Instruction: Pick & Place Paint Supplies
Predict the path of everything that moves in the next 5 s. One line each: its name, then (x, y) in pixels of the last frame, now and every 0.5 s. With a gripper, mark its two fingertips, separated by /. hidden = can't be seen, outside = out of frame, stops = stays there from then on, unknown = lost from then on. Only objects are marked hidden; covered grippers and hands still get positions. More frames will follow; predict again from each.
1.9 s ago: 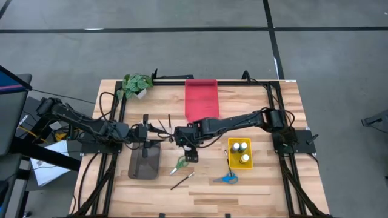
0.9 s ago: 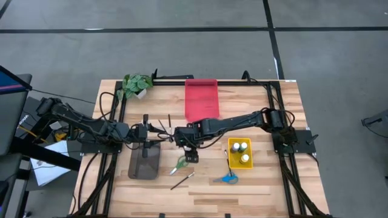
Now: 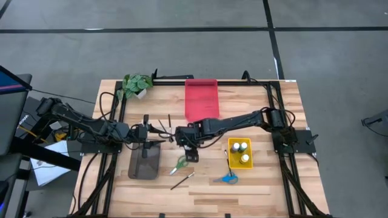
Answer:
robot's right gripper: (187, 152)/(188, 142) (188, 150)/(188, 146) (194, 151)/(195, 147) (216, 155)/(218, 151) (234, 154)/(237, 150) (236, 155)/(239, 152) (235, 157)/(237, 153) (237, 157)/(239, 152) (236, 158)/(237, 153) (236, 158)/(237, 154) (234, 159)/(237, 150)

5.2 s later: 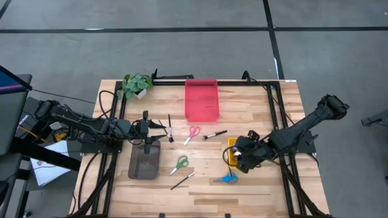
blue scissors: (227, 179) (227, 179) (227, 179) (227, 179) (227, 179) (227, 179) (227, 179) (227, 179) (227, 179) (224, 183) (217, 181)
robot's right gripper: (234, 156)/(238, 148) (235, 158)/(239, 151) (235, 191)/(236, 182) (234, 195)/(235, 187) (229, 191)/(230, 184) (231, 188)/(232, 181) (231, 187)/(231, 181) (231, 188)/(232, 181) (231, 184)/(232, 182) (228, 188)/(228, 188) (221, 187)/(221, 187)

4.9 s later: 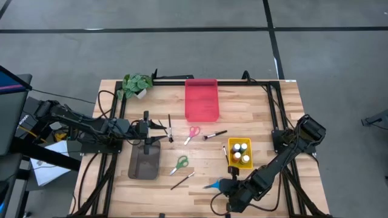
blue scissors: (218, 185) (214, 167) (202, 151) (200, 134) (203, 117) (203, 97) (205, 96) (206, 95) (204, 95) (202, 100) (199, 106)
robot's right gripper: (221, 189)/(221, 189) (216, 172)/(216, 172) (204, 154)/(204, 154) (200, 138)/(200, 138) (206, 124)/(206, 124) (206, 103)/(206, 103) (200, 99)/(200, 99) (205, 98)/(205, 98) stops

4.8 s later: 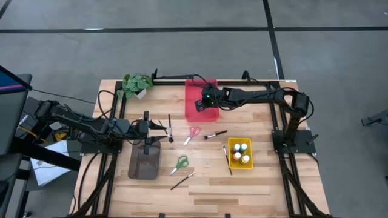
robot's right gripper: (203, 100)/(205, 99) (200, 102)/(202, 101) (198, 105)/(200, 103) (195, 125)/(197, 122) (199, 140)/(199, 138) (196, 139)/(195, 136) stops

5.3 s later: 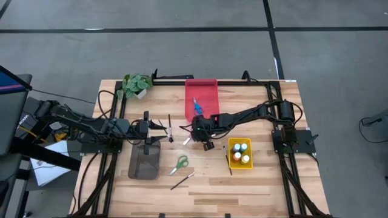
pink scissors: (192, 136) (190, 136) (190, 136) (190, 138) (191, 138) (191, 138) (191, 139) (190, 139) (192, 132) (200, 116) (206, 100)
robot's right gripper: (197, 137)/(196, 134) (197, 139)/(196, 136) (197, 140)/(196, 137) (200, 147)/(200, 145) (201, 147)/(200, 145) (200, 144)/(200, 144) (197, 143)/(197, 143) (197, 143)/(197, 143) (198, 138)/(198, 138) (204, 126)/(204, 126) (207, 109)/(207, 109)

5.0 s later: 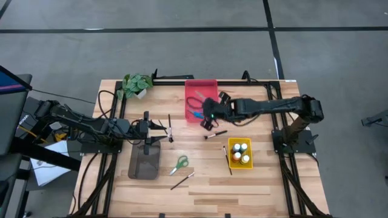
pink scissors: (206, 100) (209, 93) (209, 92) (205, 98) (202, 100) (202, 102) (201, 106) stops
robot's right gripper: (207, 109)/(207, 109) (203, 93)/(203, 93) (207, 96)/(207, 96) (203, 103)/(203, 103) (201, 105)/(201, 105) (201, 105)/(201, 105) (200, 105)/(201, 105) (200, 106)/(201, 105) (197, 111)/(198, 110) (196, 150)/(195, 149) (215, 154)/(215, 152)

